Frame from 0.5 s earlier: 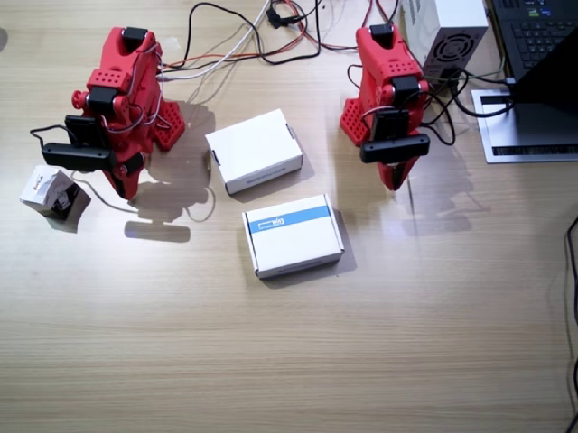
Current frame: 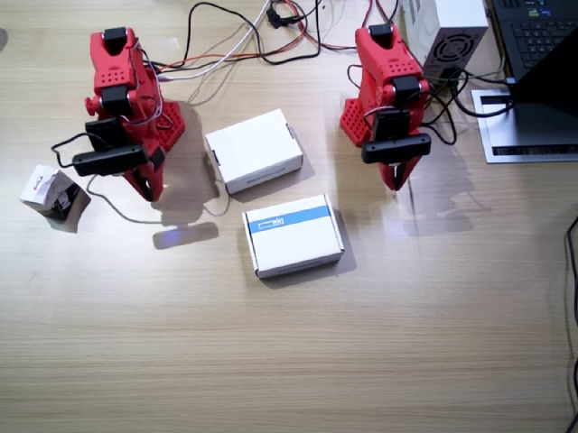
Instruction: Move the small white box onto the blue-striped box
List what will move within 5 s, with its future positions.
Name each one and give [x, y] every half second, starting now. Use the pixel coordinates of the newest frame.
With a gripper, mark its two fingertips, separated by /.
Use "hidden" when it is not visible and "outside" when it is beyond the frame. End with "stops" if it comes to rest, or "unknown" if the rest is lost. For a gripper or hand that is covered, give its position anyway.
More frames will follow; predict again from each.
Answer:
small white and black box: [51, 192] [51, 192] [51, 192] [51, 192] [51, 192] [69, 175] [210, 146] [254, 132] [266, 126] stops
left gripper: [151, 201]/[156, 200] [104, 187]/[117, 196] [56, 174]/[79, 192] [9, 160]/[40, 189] [31, 191]/[70, 216] [46, 167]/[79, 192] [192, 152]/[227, 149] [247, 148]/[269, 124] [259, 134]/[295, 112] [144, 204]/[149, 205] [140, 203]/[145, 204]
right gripper: [393, 190]/[397, 189] [385, 193]/[396, 191] [378, 195]/[394, 192] [370, 198]/[393, 194] [371, 198]/[393, 194] [371, 199]/[393, 195] [369, 202]/[393, 198] [370, 202]/[393, 198] [370, 202]/[393, 198] [328, 152]/[352, 146] [281, 145]/[315, 134]

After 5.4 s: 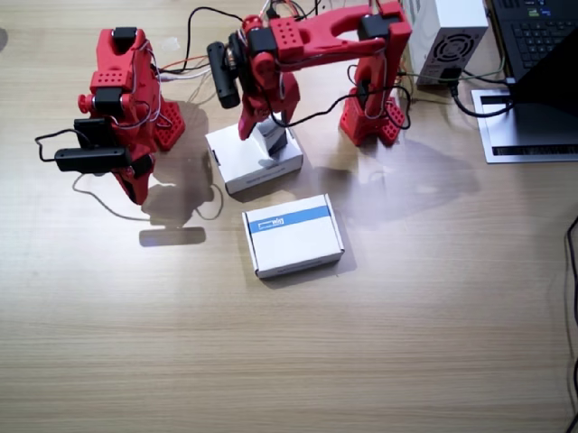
small white and black box: [266, 126] [286, 165] [305, 203] [315, 227] [311, 229] [307, 231] stops
right gripper: [244, 139]/[285, 124] [267, 171]/[300, 166] [290, 203]/[315, 207] [319, 220]/[336, 227] [355, 212]/[367, 213] [391, 204]/[397, 200] [396, 198]/[402, 195] [394, 193]/[399, 191] stops

